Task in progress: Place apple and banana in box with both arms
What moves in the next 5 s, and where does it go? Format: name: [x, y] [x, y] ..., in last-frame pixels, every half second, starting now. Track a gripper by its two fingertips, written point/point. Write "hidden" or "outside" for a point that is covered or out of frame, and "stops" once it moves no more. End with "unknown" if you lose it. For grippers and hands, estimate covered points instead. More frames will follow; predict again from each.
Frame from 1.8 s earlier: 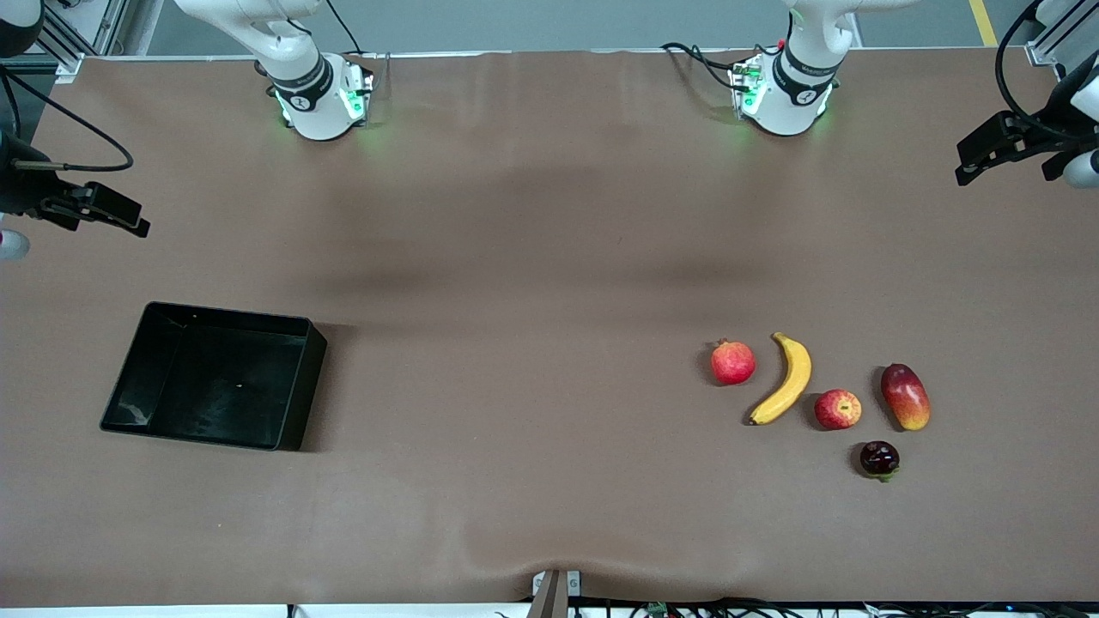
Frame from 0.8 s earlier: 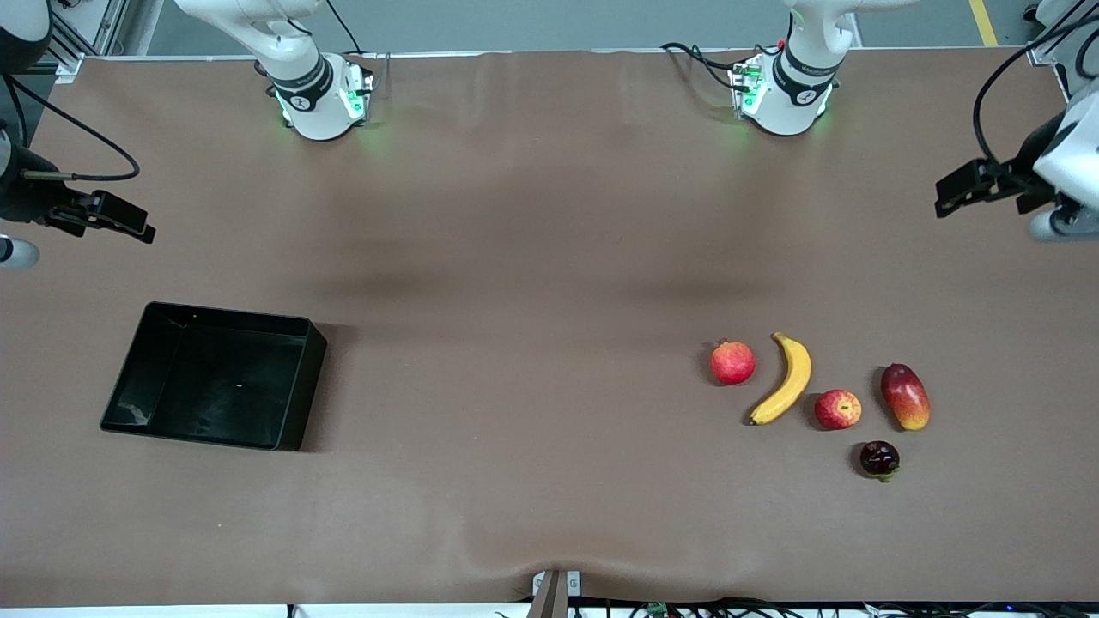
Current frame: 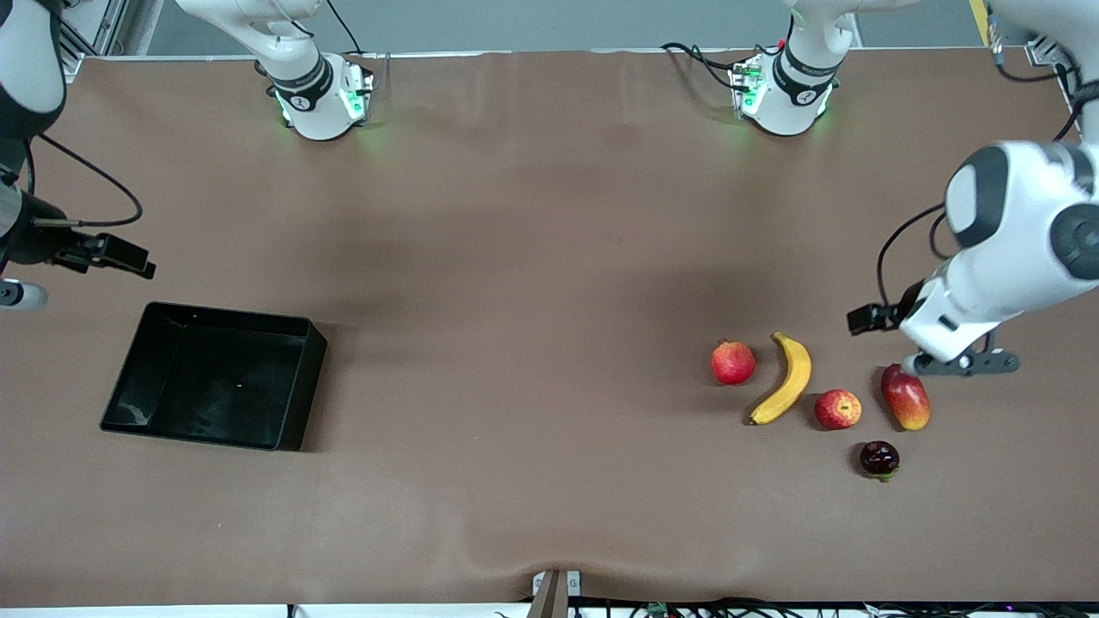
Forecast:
black box: [215, 376] [215, 376] [215, 376] [215, 376] [219, 375] [245, 367] [271, 359] [337, 349] [467, 333] [547, 319] [597, 308]
red-yellow apple: [838, 409] [838, 409] [842, 412] [846, 416] [851, 415] [860, 390] [868, 364] [863, 341] [798, 323] [713, 311] hidden
robot's left gripper: [854, 331]/[911, 329] [823, 392]/[871, 382] [816, 411]/[862, 402] [818, 416]/[854, 409] [840, 424]/[876, 416] [867, 393]/[908, 385] [857, 357]/[902, 351] [843, 343]/[888, 336] [784, 325]/[826, 314] [698, 309]/[737, 294] [624, 316]/[657, 299]
robot's right gripper: [88, 267]/[150, 272] [76, 307]/[133, 311] [82, 339]/[132, 344] [102, 354]/[148, 357] [136, 359]/[160, 360] [140, 366]/[142, 366] [137, 365]/[139, 365] [245, 353]/[247, 353] [384, 326]/[385, 326] [462, 310]/[464, 310] [512, 293]/[520, 293]

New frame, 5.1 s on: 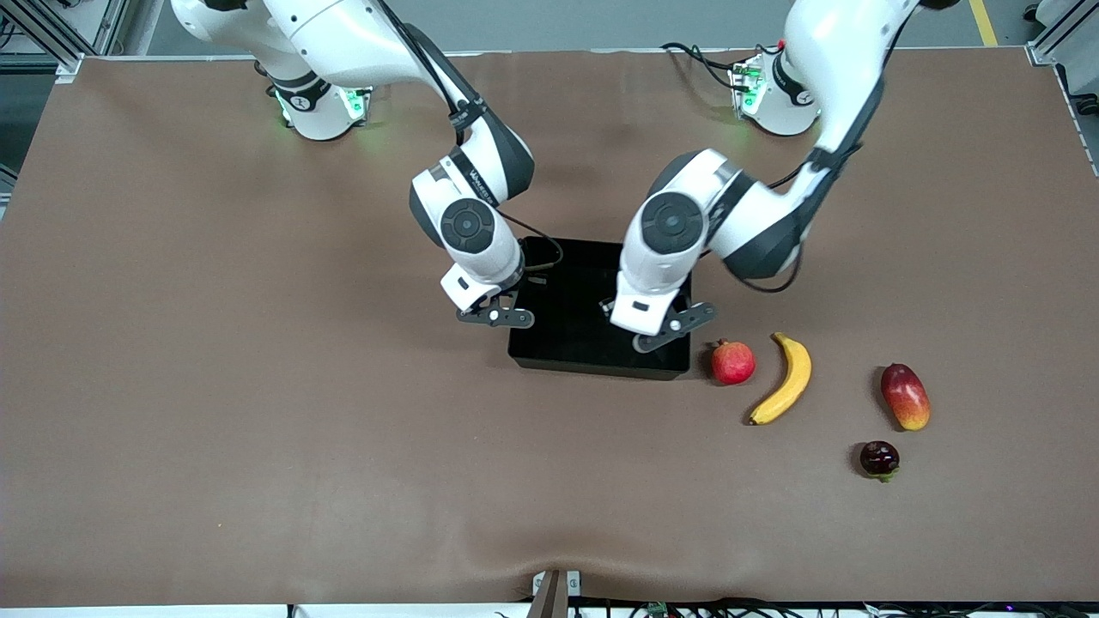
yellow banana: [786, 381] [786, 381] [786, 381] [786, 381] [786, 381] [786, 381] [788, 384] [802, 386] [745, 364] [671, 344] [608, 336]
robot's left gripper: [619, 316]/[652, 300] [612, 312]/[641, 297] [617, 310]/[646, 292] [656, 329]/[698, 299] [810, 355]/[858, 333] [805, 362]/[847, 356] [781, 371]/[819, 370] [801, 372]/[821, 371] [769, 348]/[792, 347] [648, 318]/[670, 315] [609, 319]/[630, 316]
robot's right gripper: [513, 292]/[524, 293] [492, 294]/[535, 298] [445, 312]/[492, 316] [324, 312]/[375, 318] [203, 304]/[258, 305] [106, 253]/[165, 259] [70, 225]/[132, 232] [67, 220]/[133, 226] [65, 213]/[133, 218] stops

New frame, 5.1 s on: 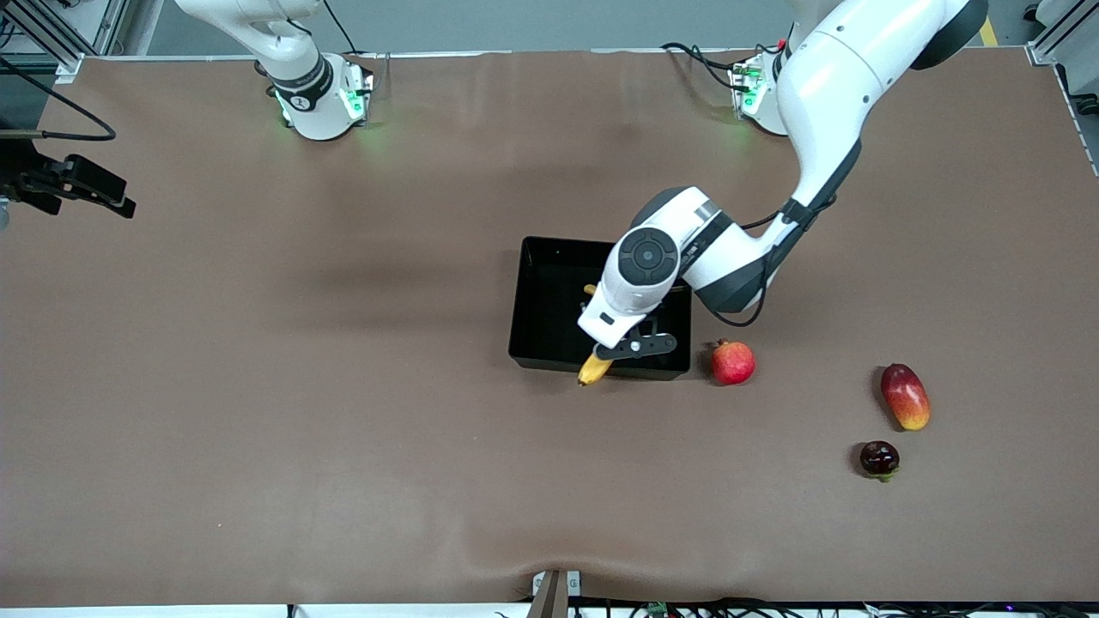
yellow banana: [603, 336] [587, 331] [574, 318] [577, 324] stops
robot's left gripper: [604, 319]/[624, 316] [584, 311]/[605, 308] [574, 296]/[593, 294] [568, 303]/[589, 302] [623, 353]/[675, 341] [818, 337]/[880, 316] [917, 278]/[989, 263] [946, 229]/[1025, 217] [945, 205]/[1023, 194] [926, 197]/[1000, 188] [932, 193]/[1005, 184]

